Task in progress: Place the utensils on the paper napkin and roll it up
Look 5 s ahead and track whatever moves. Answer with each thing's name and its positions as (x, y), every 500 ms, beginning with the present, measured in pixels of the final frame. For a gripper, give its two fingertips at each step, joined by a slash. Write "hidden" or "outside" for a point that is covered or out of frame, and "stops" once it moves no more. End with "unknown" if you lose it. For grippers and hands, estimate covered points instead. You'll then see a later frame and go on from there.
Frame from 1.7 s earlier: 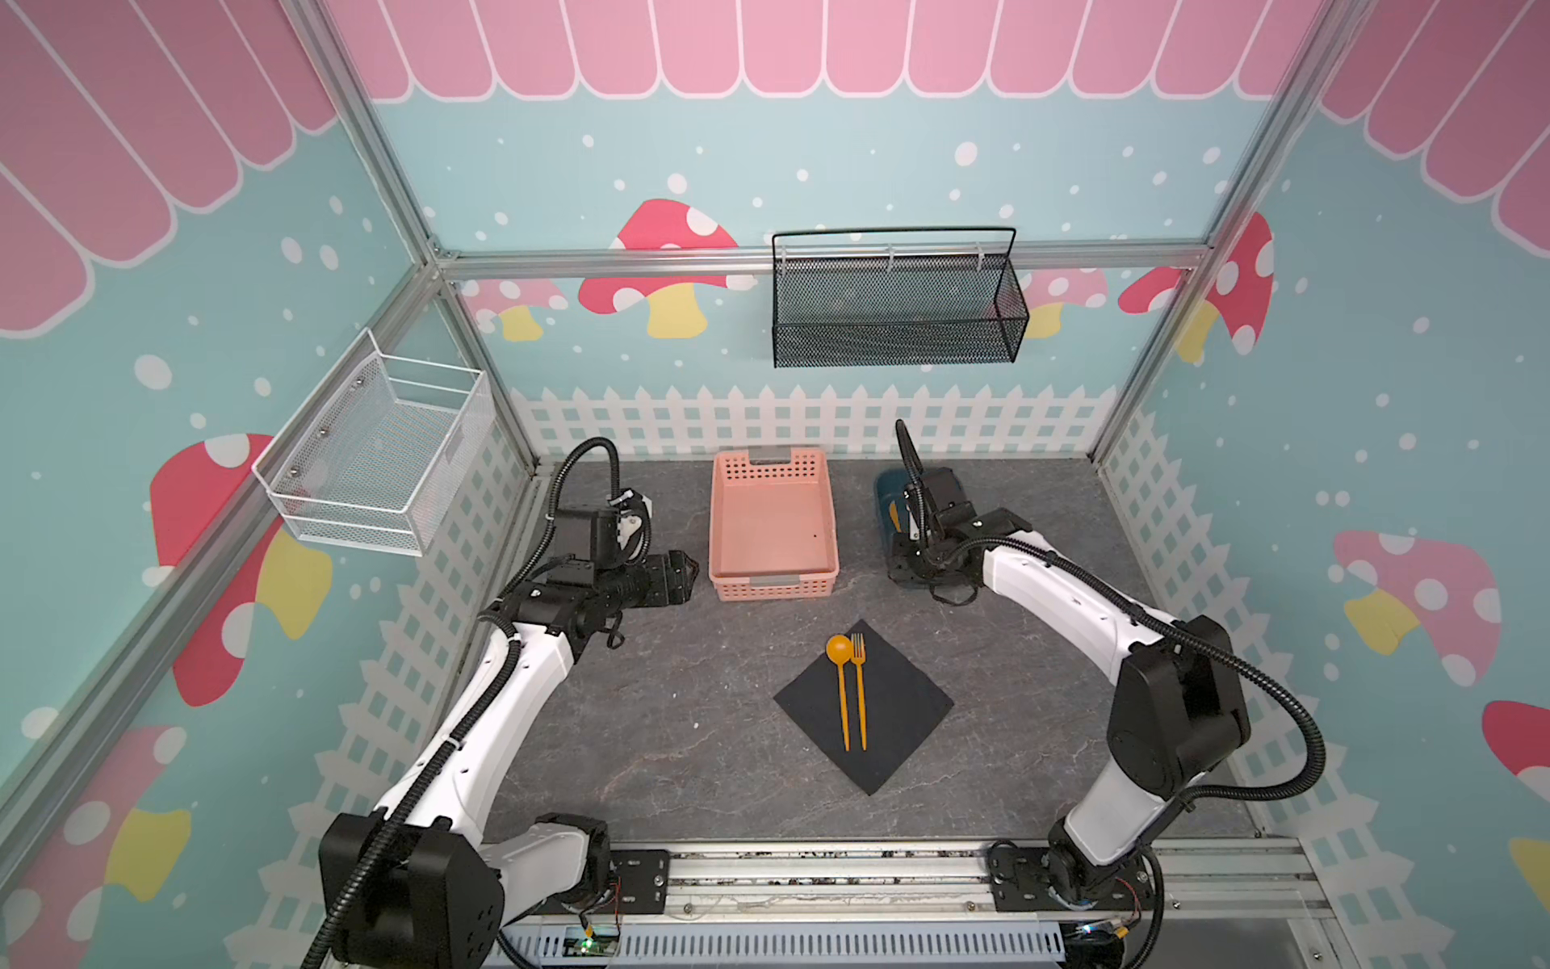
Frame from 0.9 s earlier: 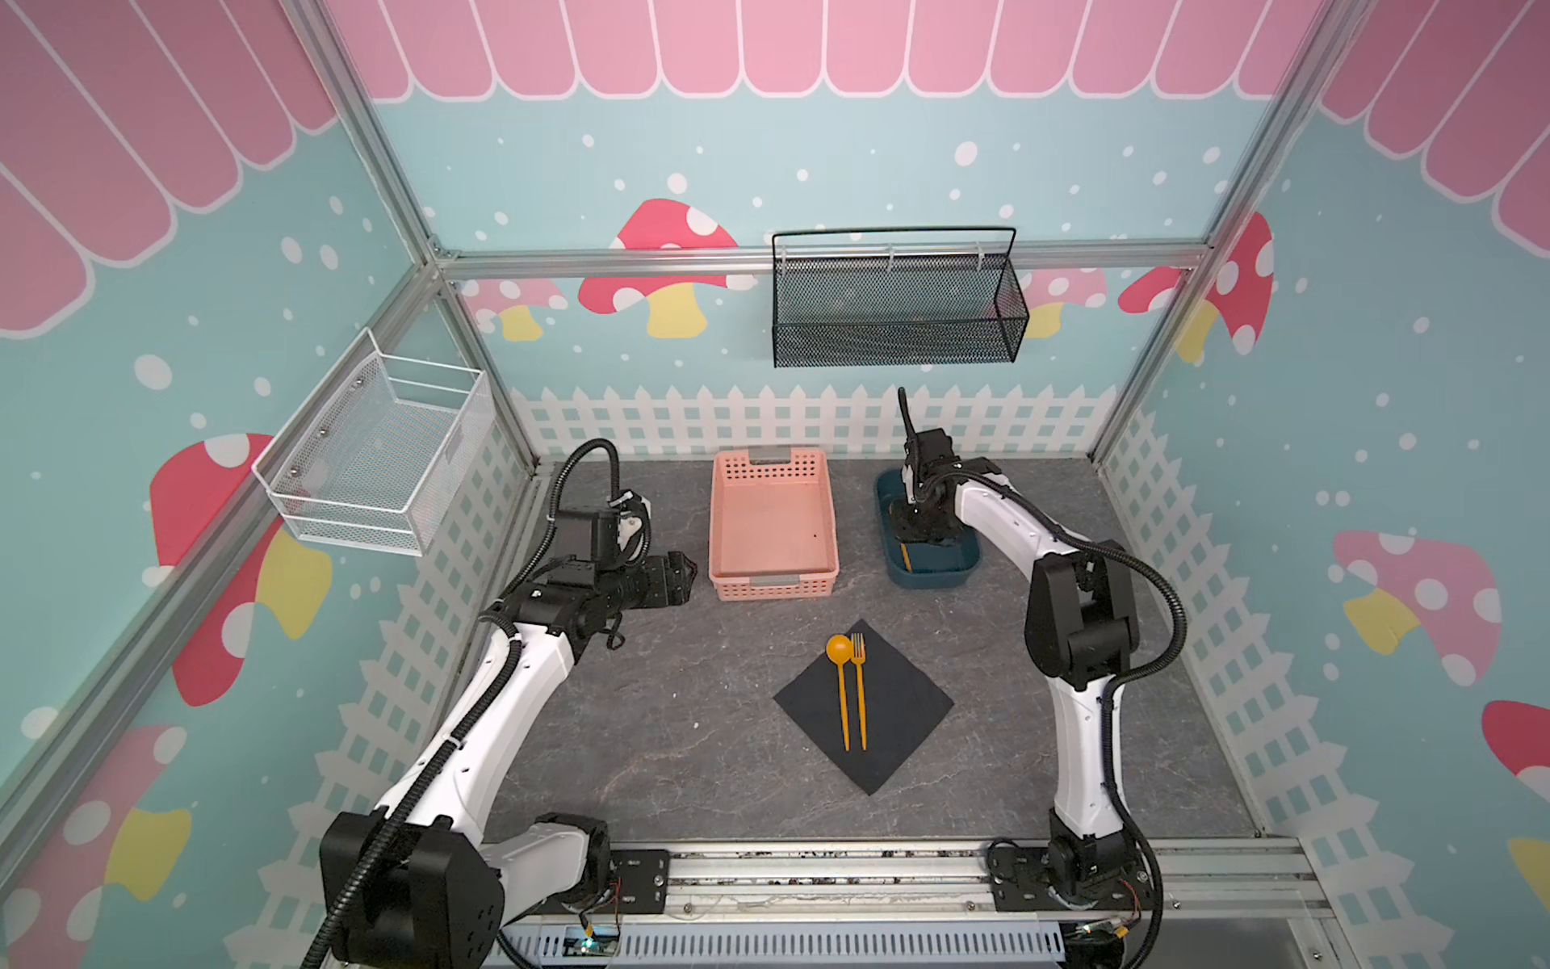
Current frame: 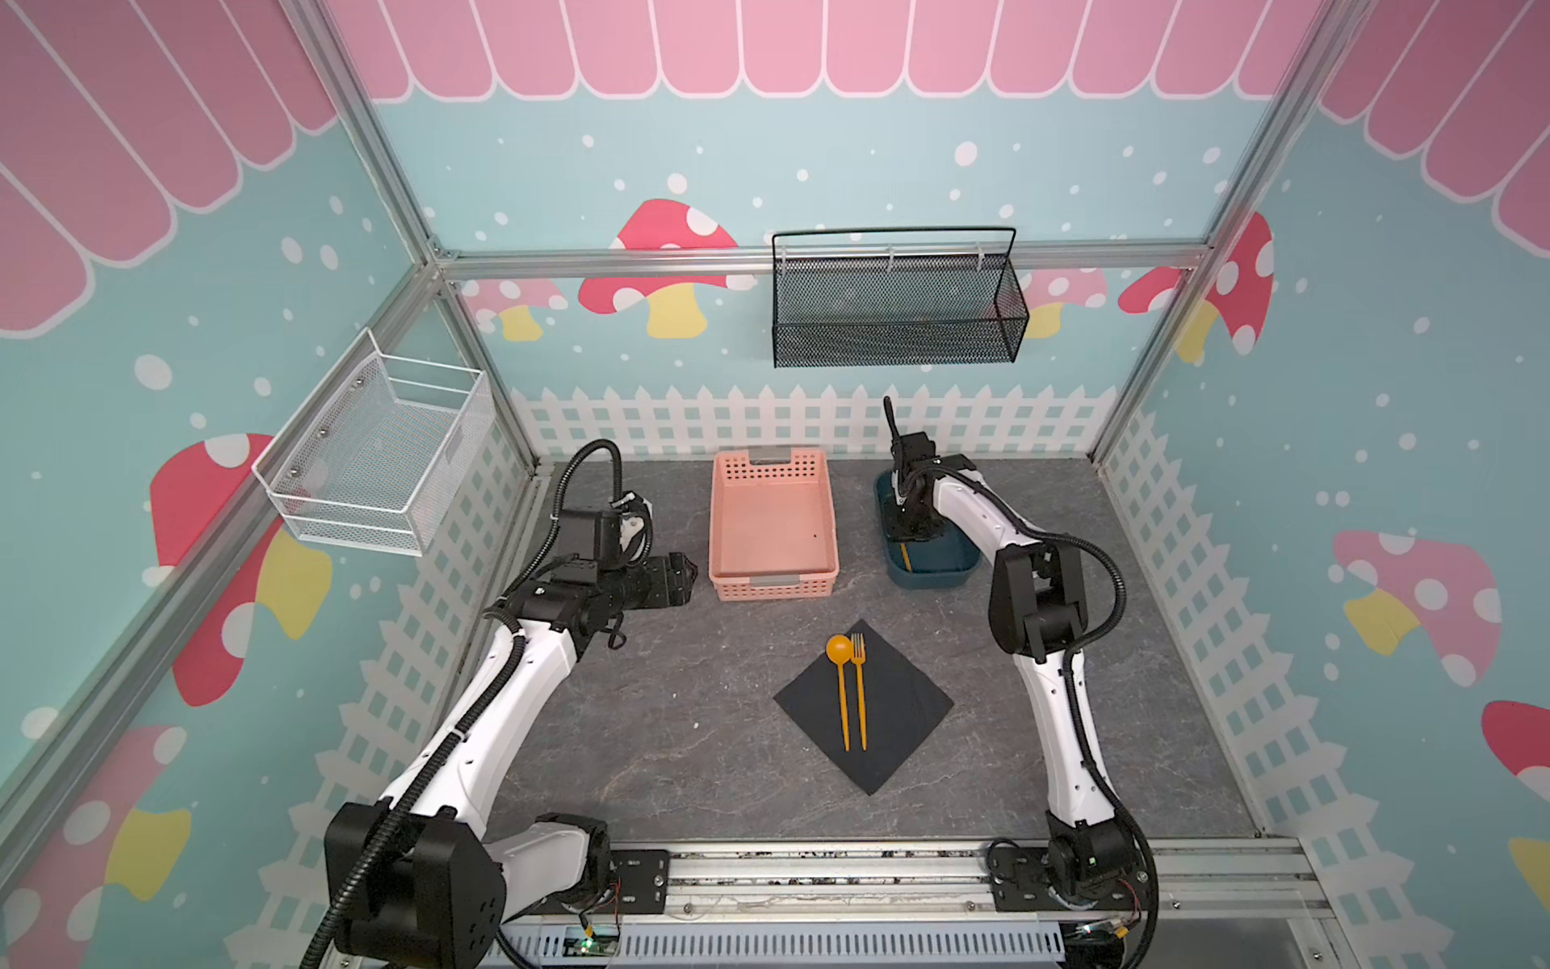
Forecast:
orange plastic knife: (901, 535) (905, 535) (910, 535) (913, 535) (915, 533) (917, 531) (919, 564) (919, 606) (920, 648) (898, 669) (882, 680)
robot's right gripper: (896, 538)/(907, 537) (904, 541)/(912, 540) (908, 542)/(912, 542) (912, 542)/(914, 542) (914, 536)/(916, 536) (916, 527)/(918, 527) (923, 530)/(925, 530) (930, 566)/(932, 567) (923, 641)/(925, 641) (892, 666)/(894, 666) (879, 675)/(881, 675)

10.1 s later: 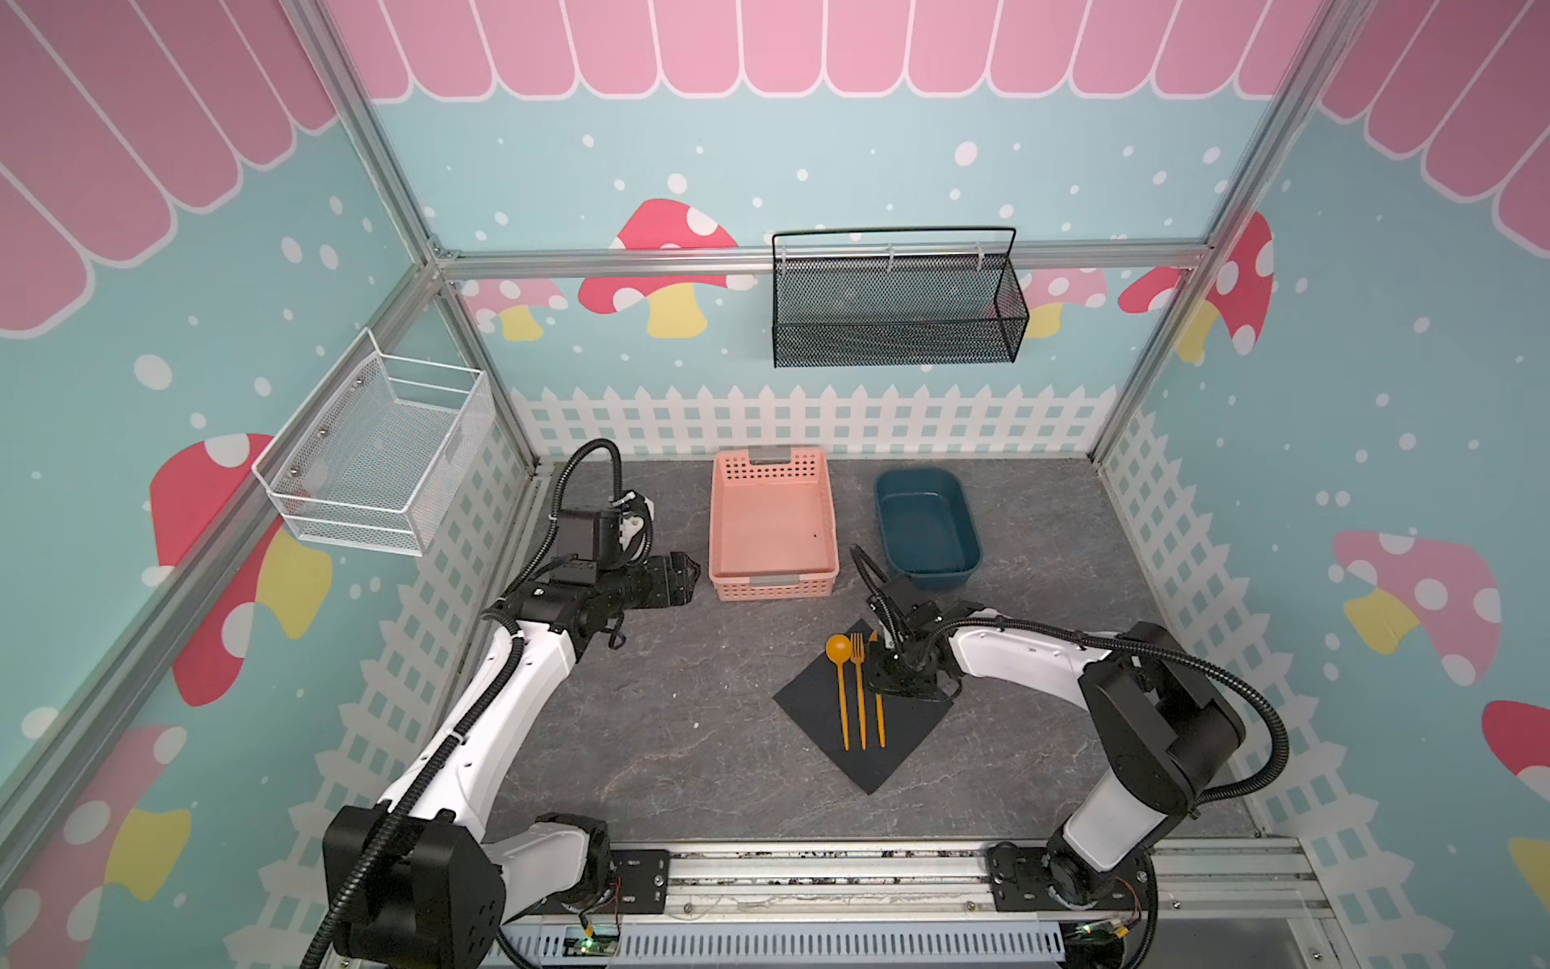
robot's right gripper: (872, 684)/(880, 685) (867, 680)/(884, 682) (854, 672)/(887, 675) (856, 677)/(888, 679) (858, 677)/(887, 679) (858, 677)/(886, 679) (857, 677)/(886, 679) (858, 654)/(887, 648) (862, 712)/(874, 687) (867, 787)/(864, 751) (870, 800)/(865, 760)

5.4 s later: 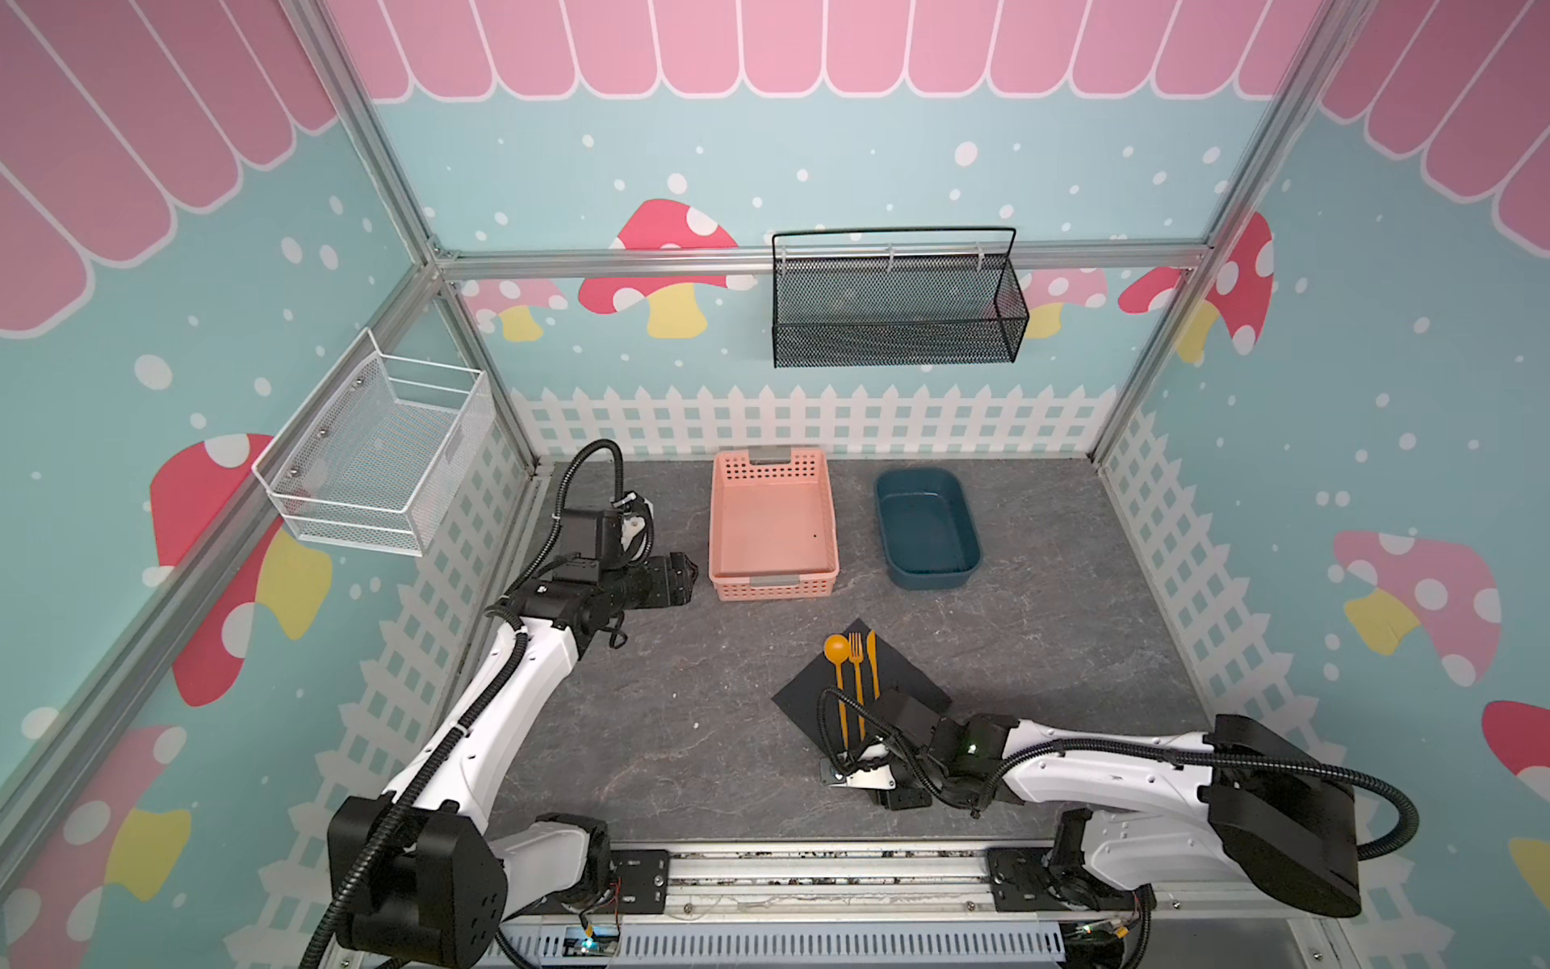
robot's left gripper: (646, 574)/(694, 570) (645, 574)/(694, 570) (661, 578)/(707, 576) (741, 622)/(766, 624) (769, 703)/(780, 703) (800, 745)/(806, 745) (823, 764)/(826, 764) (831, 760)/(832, 760) stops
robot's right gripper: (867, 786)/(863, 753) (867, 778)/(865, 762) (866, 777)/(866, 775) (856, 762)/(855, 761) (853, 741)/(853, 740) (854, 726)/(854, 725) (853, 723)/(853, 721) (852, 723)/(852, 721) (850, 727)/(852, 703) (853, 714)/(858, 708) (866, 767)/(867, 766)

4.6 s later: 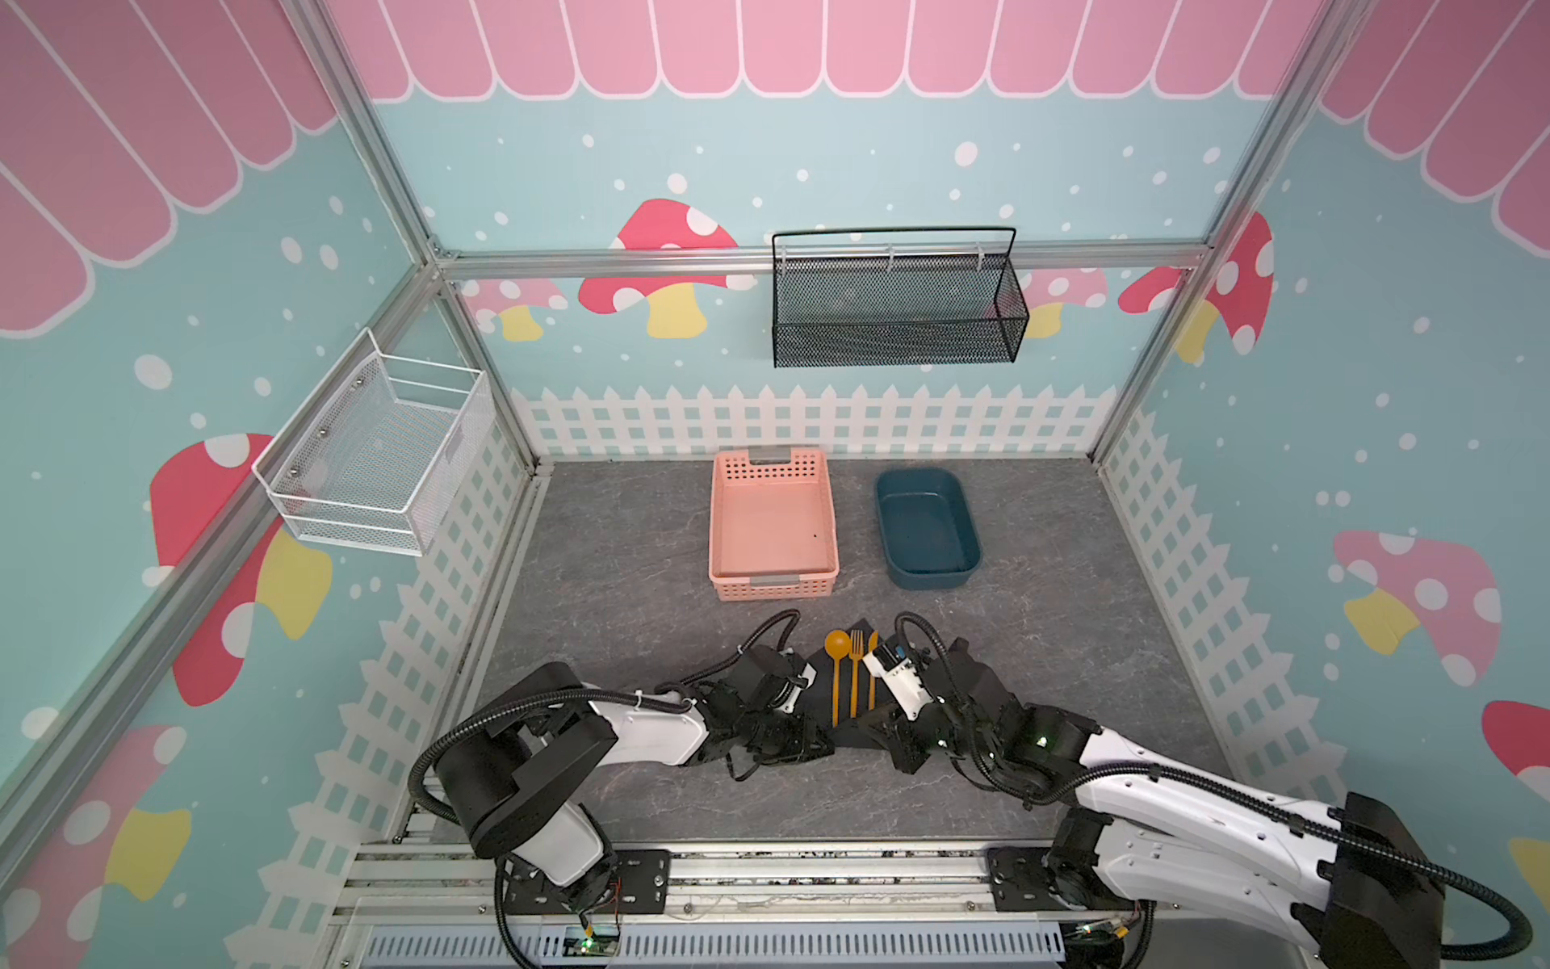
robot's left gripper: (832, 751)/(832, 751) (831, 750)/(832, 750) (832, 749)/(833, 749) (834, 746)/(835, 745) (839, 739)/(840, 739) (840, 739)/(840, 739) (848, 728)/(849, 728) stops
robot's right gripper: (859, 725)/(863, 722) (864, 765)/(865, 764) (857, 746)/(858, 746) (860, 733)/(861, 733) (863, 737)/(864, 737) (860, 735)/(861, 734) (861, 733)/(862, 733) (861, 734)/(862, 734) (861, 734)/(862, 734) (866, 703)/(868, 703) (921, 689)/(936, 692)

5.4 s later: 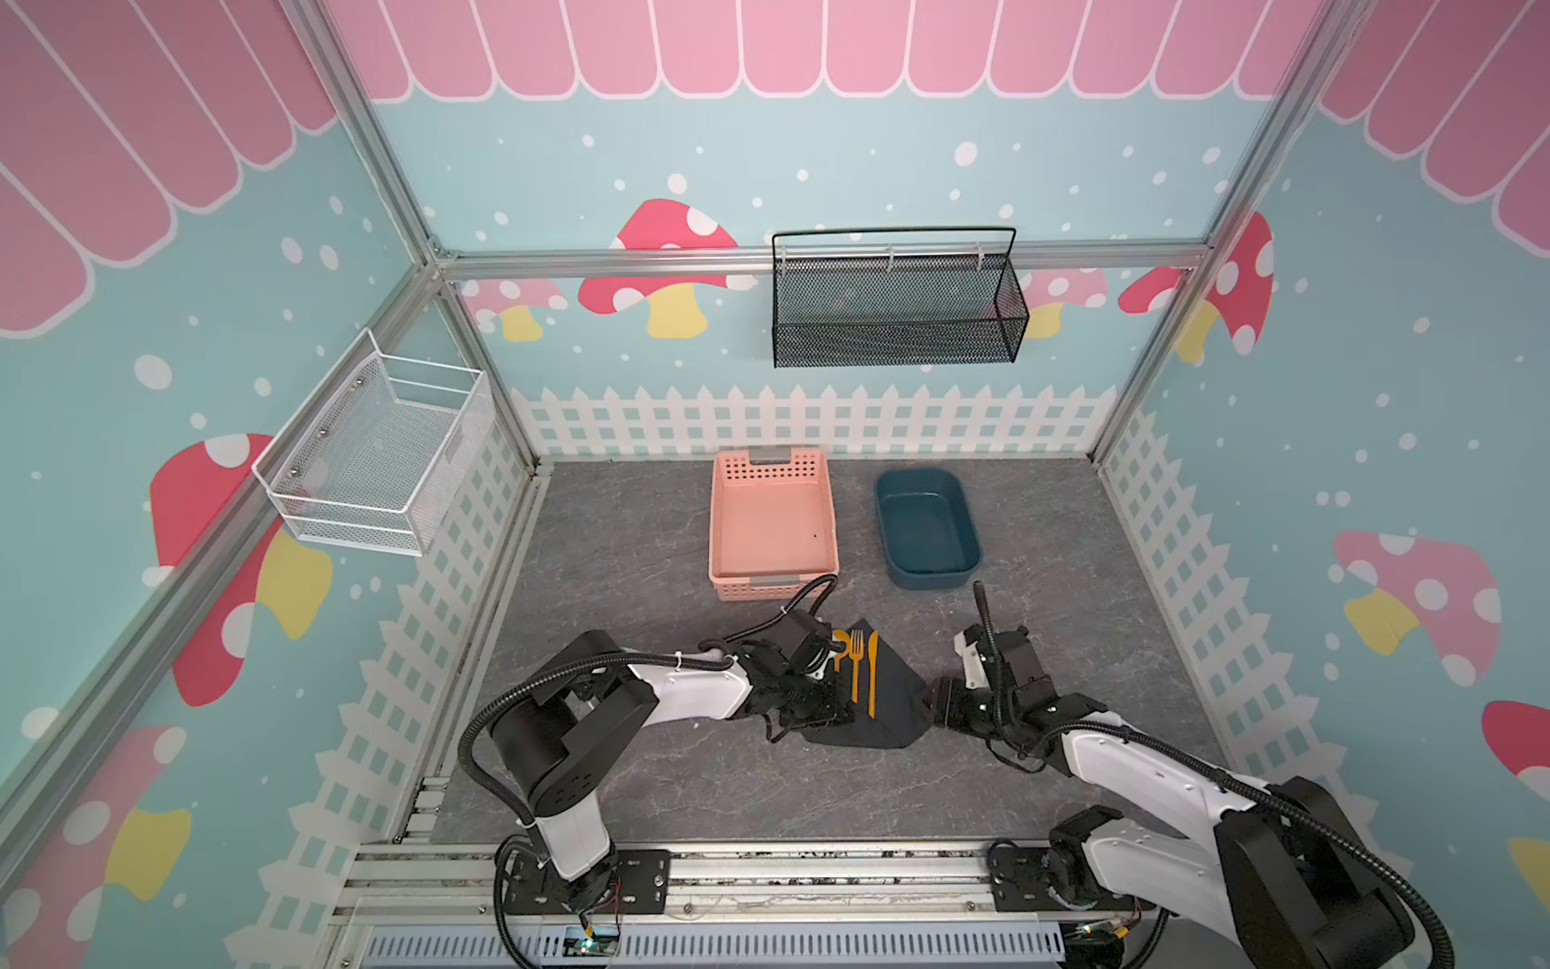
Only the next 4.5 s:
robot's right gripper: (916, 701)/(940, 709) (895, 711)/(912, 718) (903, 714)/(920, 722) (916, 703)/(921, 705) (914, 697)/(915, 697) (905, 694)/(906, 694) (879, 689)/(879, 689) (853, 690)/(854, 690) stops

